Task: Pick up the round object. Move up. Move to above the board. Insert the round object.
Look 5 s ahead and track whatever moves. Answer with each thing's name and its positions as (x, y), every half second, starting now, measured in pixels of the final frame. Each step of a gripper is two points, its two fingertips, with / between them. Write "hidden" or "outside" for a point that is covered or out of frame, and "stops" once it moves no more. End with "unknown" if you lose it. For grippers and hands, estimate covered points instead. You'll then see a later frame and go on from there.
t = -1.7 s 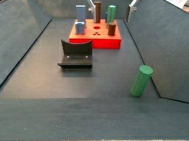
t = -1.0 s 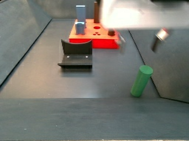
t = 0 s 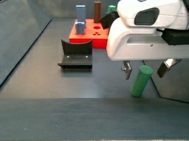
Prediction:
green cylinder: (142, 81) (143, 81) (143, 80) (144, 78) (145, 72) (147, 63) (147, 51) (152, 33) (155, 17) (145, 6) hidden
gripper: (128, 77)/(158, 75) (136, 78)/(149, 77) (139, 76)/(151, 75) (137, 74)/(149, 73) (139, 68)/(153, 67) (141, 58)/(155, 58) (139, 46)/(156, 46) (142, 27)/(161, 27) outside outside outside

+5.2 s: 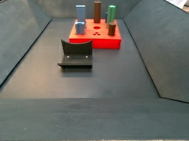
gripper: outside outside outside outside outside (87, 6)/(95, 6) (90, 12)/(97, 13) (94, 12)/(101, 13) (90, 14)/(97, 15) (94, 12)/(100, 13) (95, 11)/(101, 12)

